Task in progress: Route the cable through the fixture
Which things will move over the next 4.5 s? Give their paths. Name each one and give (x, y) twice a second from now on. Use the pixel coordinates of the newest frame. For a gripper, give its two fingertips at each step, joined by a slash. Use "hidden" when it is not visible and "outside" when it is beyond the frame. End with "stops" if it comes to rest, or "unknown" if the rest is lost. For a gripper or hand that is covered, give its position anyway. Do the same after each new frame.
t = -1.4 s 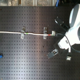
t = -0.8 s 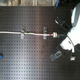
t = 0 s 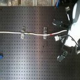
white cable with red and green marks: (35, 34) (34, 34) (33, 34) (34, 33) (35, 32) (34, 32) (34, 32) (33, 32) (33, 32) (33, 33)
robot's right gripper: (67, 32)/(67, 32) (63, 32)/(63, 32) (65, 32)/(65, 31) (66, 33)/(66, 32) (68, 31)/(68, 30) (67, 32)/(67, 31) (66, 31)/(66, 30) (65, 31)/(65, 30) (64, 29)/(64, 28) (62, 28)/(62, 28)

